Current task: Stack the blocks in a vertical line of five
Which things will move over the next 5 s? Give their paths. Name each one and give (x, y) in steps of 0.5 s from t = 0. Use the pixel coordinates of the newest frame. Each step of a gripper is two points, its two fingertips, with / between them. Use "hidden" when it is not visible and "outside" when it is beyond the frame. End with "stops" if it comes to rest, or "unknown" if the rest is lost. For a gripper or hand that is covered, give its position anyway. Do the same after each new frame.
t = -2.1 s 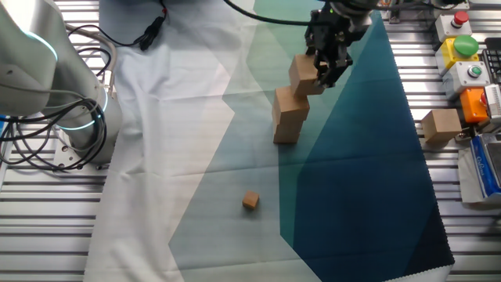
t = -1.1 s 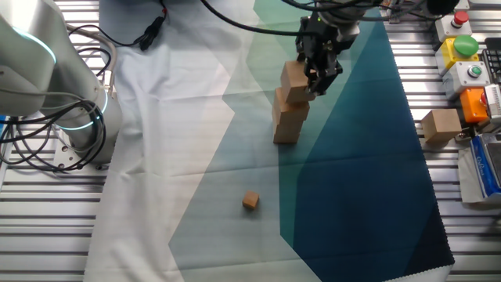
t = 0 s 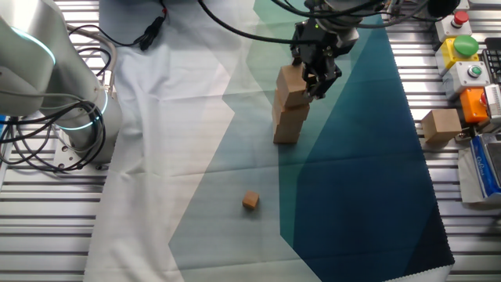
gripper: (297, 68)/(307, 93) (291, 70)/(302, 94) (292, 70)/(302, 94) (292, 70)/(303, 94) (293, 70)/(304, 94) (292, 70)/(302, 94) (290, 72)/(301, 95) (289, 72)/(299, 96) (291, 72)/(301, 96) (290, 71)/(301, 96) (297, 55)/(312, 88)

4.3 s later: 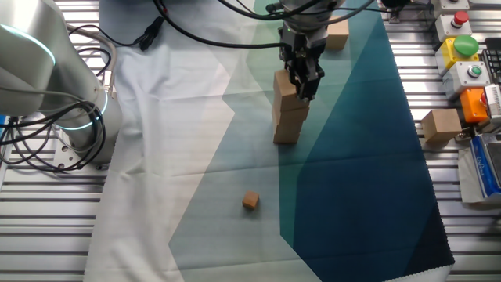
gripper: (290, 71)/(301, 95) (293, 59)/(307, 90) (315, 44)/(330, 77) (341, 29)/(351, 52) (356, 23)/(360, 32) (357, 36)/(357, 36) (352, 35)/(352, 35) (353, 34)/(353, 34) (354, 34)/(354, 34) (352, 34)/(352, 34) (354, 20)/(354, 20)

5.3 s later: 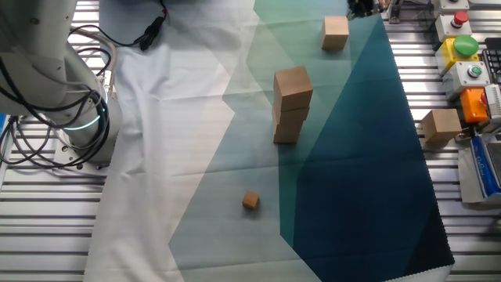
large wooden cube: (335, 33) (335, 33) (335, 33) (335, 33) (335, 33) (335, 33) (335, 33) (335, 33) (336, 33) (334, 28) (326, 25)
gripper: (347, 18)/(347, 18) (339, 19)/(340, 20) (334, 15)/(338, 23) (332, 9)/(341, 30) (332, 5)/(342, 35) (333, 16)/(339, 40) (333, 19)/(339, 43) (333, 19)/(338, 42) (334, 22)/(337, 40) (334, 15)/(339, 34) (322, 14)/(329, 33)

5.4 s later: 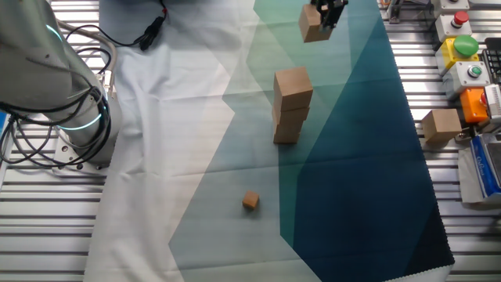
large wooden cube: (315, 23) (312, 16) (312, 16) (312, 16) (307, 19) (299, 23) (284, 7) (285, 7) (294, 3) stops
gripper: (314, 9)/(322, 29) (309, 2)/(318, 22) (309, 2)/(318, 22) (310, 2)/(318, 22) (308, 4)/(317, 25) (294, 7)/(304, 29) outside/(292, 12) outside/(294, 11) outside/(300, 8) stops

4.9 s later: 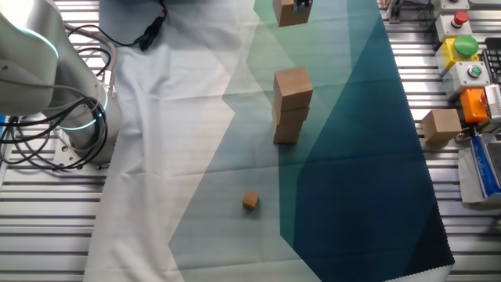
large wooden cube: (292, 3) (294, 10) (297, 26) (303, 43) (307, 55) (308, 63) (305, 69) (301, 69) stops
gripper: outside/(297, 9) outside/(301, 14) (294, 10)/(303, 35) (302, 27)/(312, 52) (302, 38)/(312, 64) (304, 47)/(314, 74) (302, 51)/(311, 78) (298, 54)/(306, 81) (296, 51)/(303, 78) stops

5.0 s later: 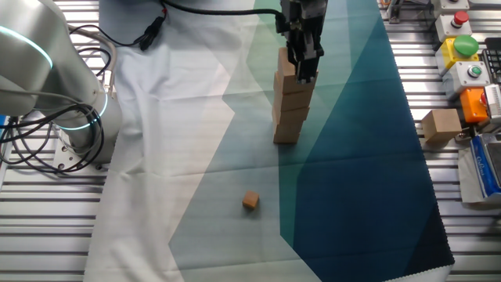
gripper: (294, 51)/(301, 78) (292, 52)/(300, 78) (291, 51)/(299, 77) (291, 52)/(299, 78) (290, 53)/(300, 78) (290, 53)/(300, 78) (290, 53)/(299, 79) (290, 53)/(300, 79) (288, 45)/(303, 80) (305, 28)/(320, 64) (333, 9)/(344, 33)

